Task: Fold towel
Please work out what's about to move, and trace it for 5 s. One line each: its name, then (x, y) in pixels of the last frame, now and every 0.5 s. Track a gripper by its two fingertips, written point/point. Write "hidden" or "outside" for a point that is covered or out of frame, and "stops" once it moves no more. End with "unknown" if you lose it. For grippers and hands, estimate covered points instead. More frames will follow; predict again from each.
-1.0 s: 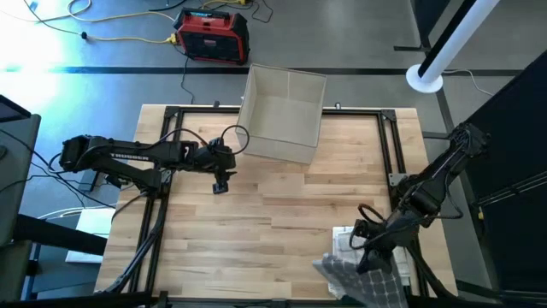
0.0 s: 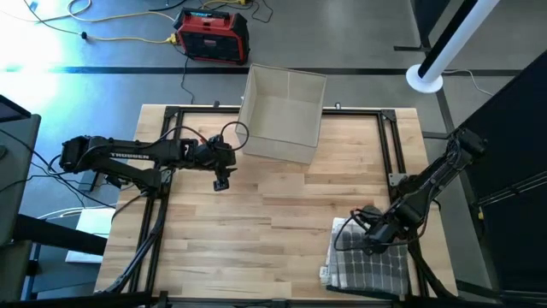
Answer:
left gripper: (237, 169)/(234, 157) (240, 166)/(237, 155) (251, 154)/(249, 144) (247, 155)/(246, 151) (228, 165)/(228, 163) (225, 170)/(225, 168) (227, 174)/(227, 172) (228, 180)/(228, 178) (222, 187)/(222, 185) (216, 187)/(216, 185) (216, 187)/(216, 186)
right gripper: (362, 249)/(370, 254) (359, 230)/(367, 236) (335, 162)/(337, 166) (318, 147)/(318, 149) (343, 155)/(343, 156) (359, 162)/(359, 164) (358, 170)/(358, 172) (348, 170)/(348, 172) (347, 179)/(347, 180) (349, 181)/(349, 182) (348, 183)/(348, 185)

